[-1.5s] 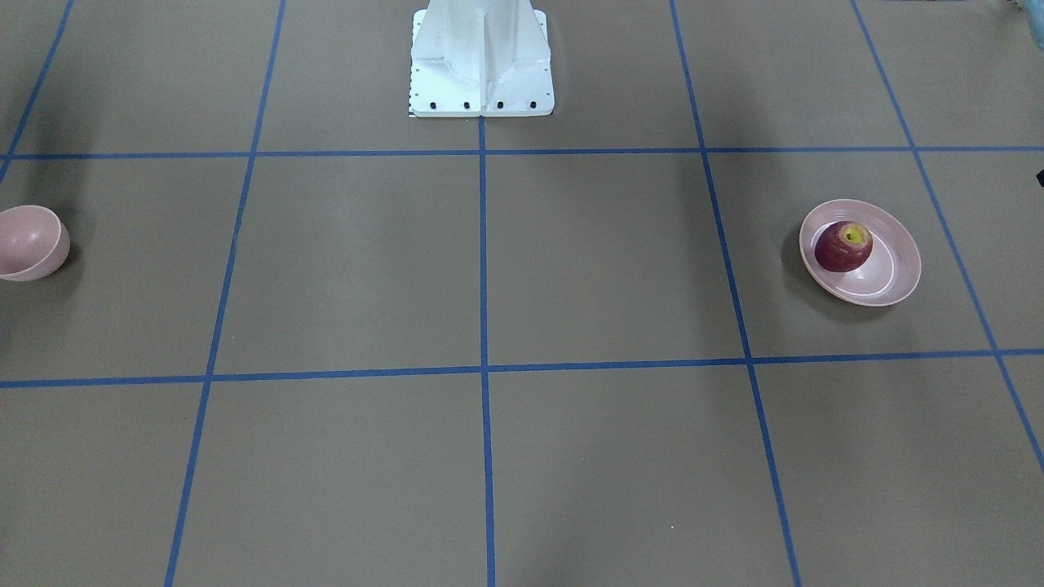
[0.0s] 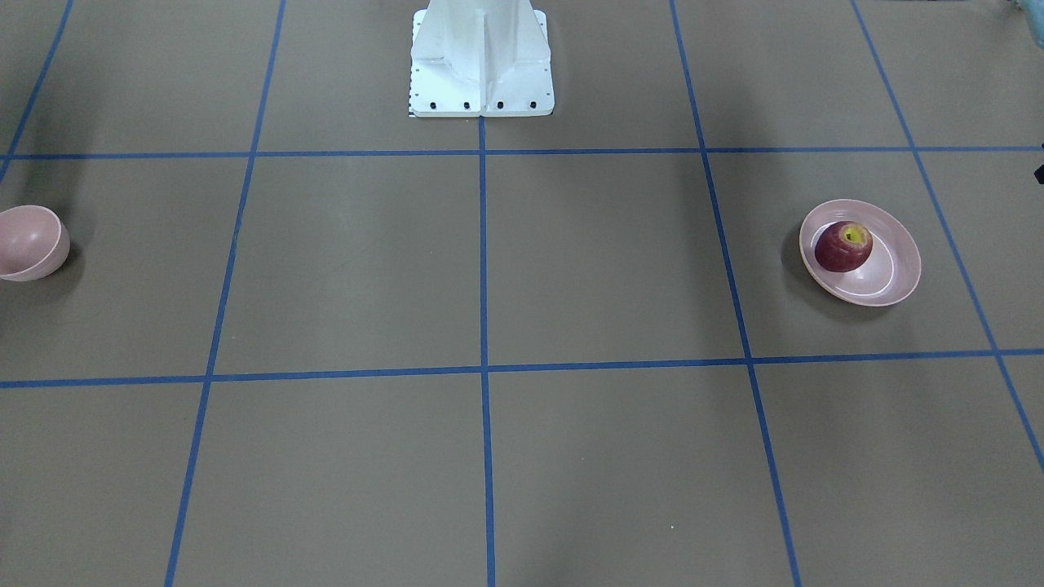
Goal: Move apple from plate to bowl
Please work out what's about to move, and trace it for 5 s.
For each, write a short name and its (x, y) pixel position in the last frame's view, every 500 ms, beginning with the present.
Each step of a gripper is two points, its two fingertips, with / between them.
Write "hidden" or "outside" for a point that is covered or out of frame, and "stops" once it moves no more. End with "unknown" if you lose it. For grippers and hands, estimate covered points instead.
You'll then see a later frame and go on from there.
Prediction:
small pink bowl: (26, 245) (26, 245) (26, 245) (26, 245) (27, 244) (35, 237) (75, 241) (221, 280) (367, 320) (482, 350) (486, 348)
robot's right gripper: outside outside outside outside (6, 245)/outside outside (19, 256)/(16, 257) (214, 307)/(211, 308) (392, 344)/(390, 344) (452, 342)/(449, 341) (456, 338)/(454, 338)

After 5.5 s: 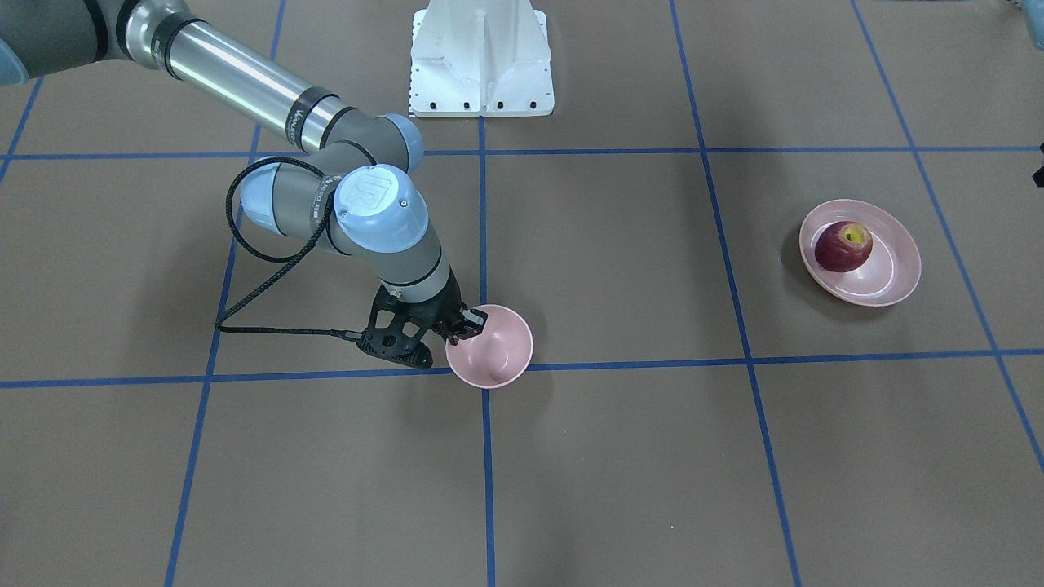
red apple: (843, 246) (843, 246) (843, 246) (843, 246) (843, 246) (843, 246) (843, 246) (843, 246) (849, 240) (867, 220) (806, 237)
robot's left gripper: outside/(1034, 189) outside/(1026, 191) (979, 224)/(921, 213) (936, 233)/(880, 224) (900, 235)/(845, 228) (879, 243)/(825, 237) (871, 252)/(818, 247) (869, 254)/(817, 249) (862, 253)/(818, 248) (883, 227)/(843, 222) (833, 241)/(788, 235)
robot's right gripper: (454, 340)/(451, 339) (457, 343)/(443, 339) (426, 328)/(372, 316) (296, 295)/(241, 286) (206, 270)/(149, 268) stops

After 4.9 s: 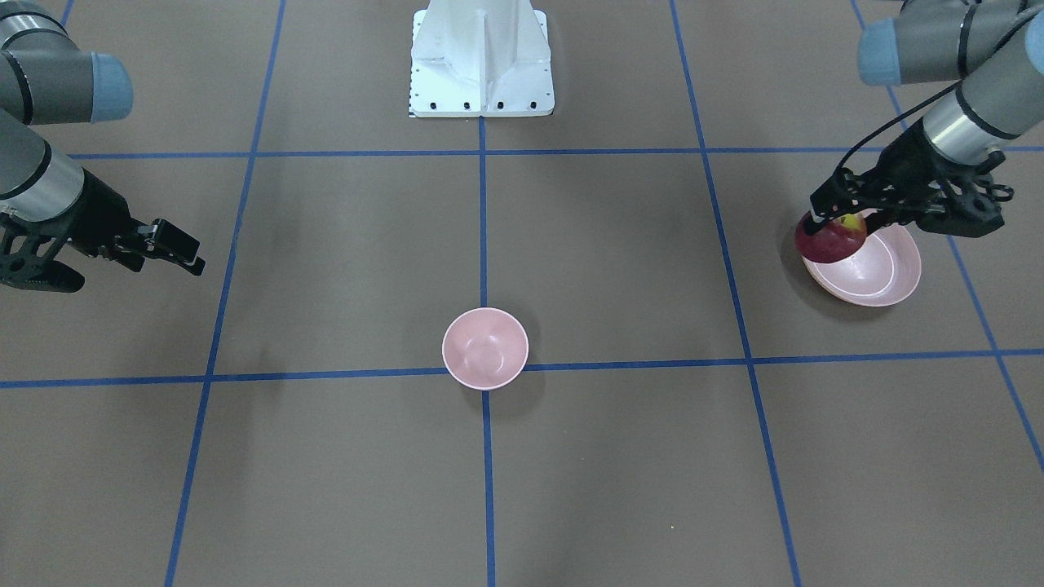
red apple: (830, 235) (626, 255) (531, 282) (500, 312) (475, 338) (476, 344) (478, 347) stops
robot's left gripper: (849, 239)/(805, 233) (665, 249)/(614, 251) (512, 285)/(457, 292) (500, 330)/(448, 339) (502, 326)/(452, 335) (504, 333)/(455, 341) (507, 339)/(458, 347) (511, 339)/(459, 348) (514, 335)/(454, 344) (605, 269)/(544, 270) (800, 224)/(735, 214)
robot's right gripper: (201, 271)/(144, 268) (198, 276)/(141, 273) (194, 282)/(137, 278) (194, 282)/(137, 278) (194, 282)/(137, 278) (193, 282)/(137, 277) (194, 282)/(137, 277) (194, 282)/(137, 277) (194, 282)/(137, 277) (180, 280)/(123, 276) (57, 266)/outside

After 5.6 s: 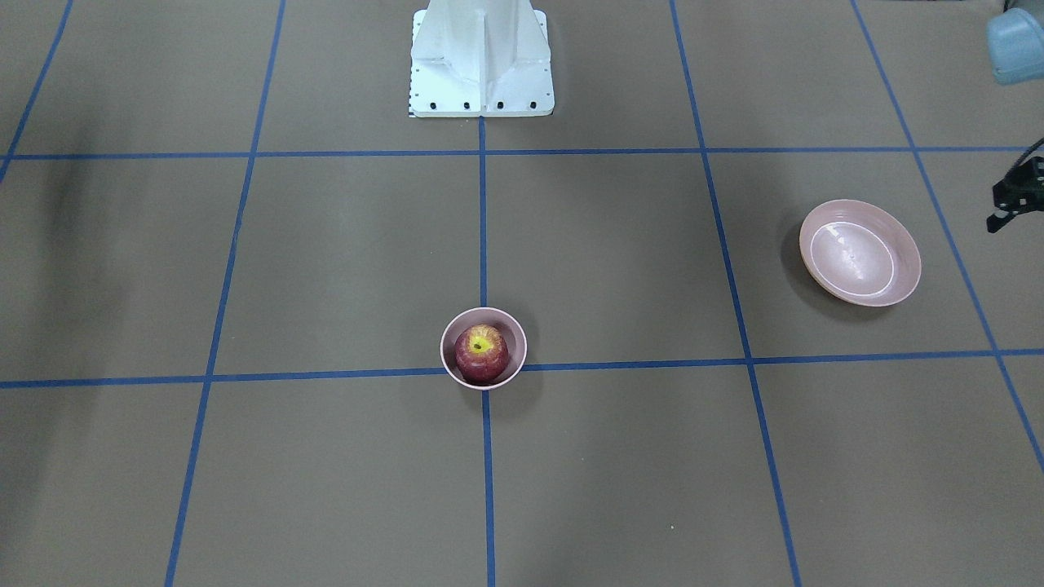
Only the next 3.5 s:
robot's left gripper: outside/(979, 231) outside outside/(1034, 219) outside outside outside outside outside/(1028, 188)

